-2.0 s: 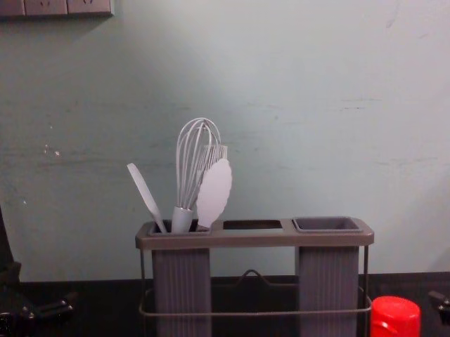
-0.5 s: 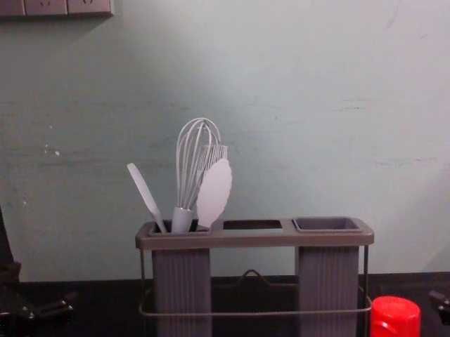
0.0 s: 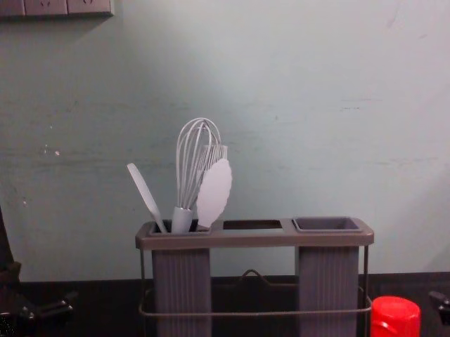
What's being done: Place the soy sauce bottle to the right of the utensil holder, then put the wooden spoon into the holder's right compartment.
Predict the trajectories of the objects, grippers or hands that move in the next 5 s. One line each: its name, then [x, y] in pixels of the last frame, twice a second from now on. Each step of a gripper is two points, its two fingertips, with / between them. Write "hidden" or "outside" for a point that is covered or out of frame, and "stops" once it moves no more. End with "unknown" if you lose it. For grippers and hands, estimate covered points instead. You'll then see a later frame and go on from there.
soy sauce bottle with red cap: [395, 320] [395, 320] [395, 320] [395, 320] [395, 320] [395, 320] [395, 320] [395, 320] [396, 320] [402, 320] [425, 324]
robot's right gripper: [436, 301]/outside [436, 301]/outside [443, 300]/outside outside outside outside outside/[444, 315] outside/[403, 298] [352, 336]/[393, 305] [365, 321]/[386, 305] [417, 263]/[438, 249]

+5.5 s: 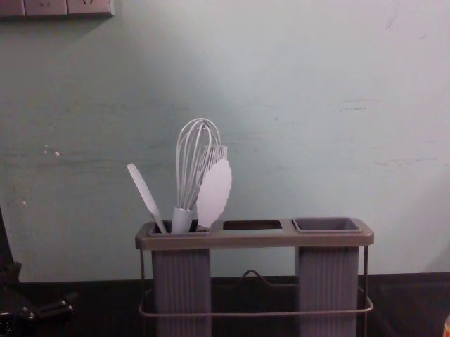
soy sauce bottle with red cap: [448, 328] [439, 300] [426, 287] [417, 287] [412, 288] [406, 290] stops
robot's right gripper: outside [439, 234]/outside [409, 227]/[428, 221] [397, 227]/[415, 222] [392, 232]/[410, 227] [390, 232]/[409, 227] [403, 191]/[448, 184] [389, 194]/[442, 180] [337, 262]/[396, 233] outside/[340, 319] outside

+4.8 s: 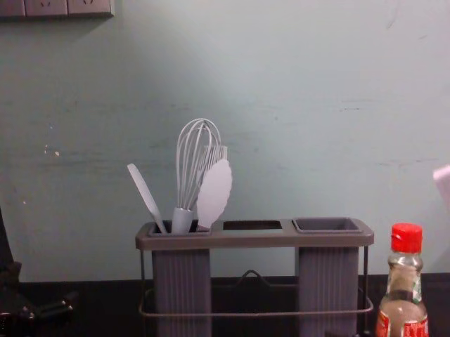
robot's right gripper: outside outside outside/[326, 336] outside outside outside outside outside outside outside outside/[366, 316]

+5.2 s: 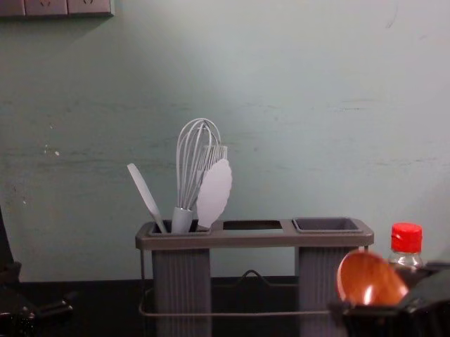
wooden spoon: [378, 295] [418, 229] [433, 174] [431, 182] [430, 177] [415, 174] [380, 153] [343, 107] [324, 98] [320, 115] [318, 144]
robot's right gripper: [335, 319]/[388, 284] [370, 241]/[428, 211] [393, 185]/outside [389, 192]/outside [389, 192]/outside [367, 150]/[429, 128] [325, 91]/[381, 75] [291, 39]/[343, 27] [277, 39]/[327, 28] [277, 55]/[326, 45] [280, 88]/[328, 79]

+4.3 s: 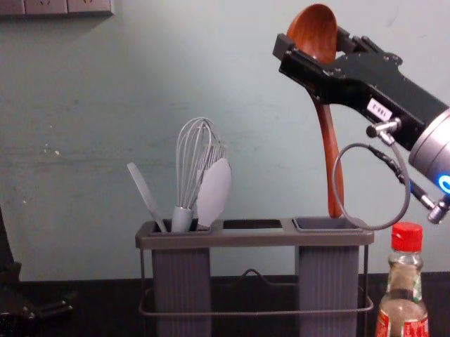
wooden spoon: [320, 104] [319, 132] [317, 163] [318, 182] [318, 201] [319, 215] [319, 224] [327, 226] [336, 225] stops
robot's right gripper: [280, 45]/[329, 35] [281, 73]/[329, 63] [280, 104]/[327, 94] [283, 131]/[330, 121] [284, 148]/[331, 137] [284, 149]/[333, 137] [291, 131]/[348, 119] [336, 64]/[397, 53] [408, 40]/outside [449, 93]/outside [449, 207]/outside

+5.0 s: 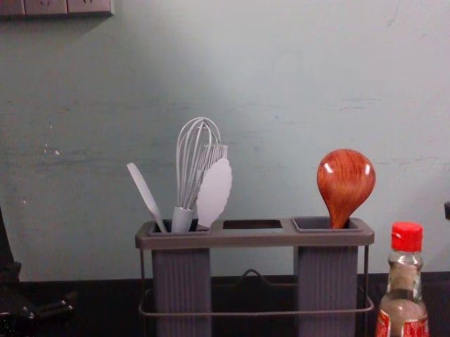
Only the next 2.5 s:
robot's right gripper: [449, 207]/outside [439, 250]/outside [432, 265]/outside stops

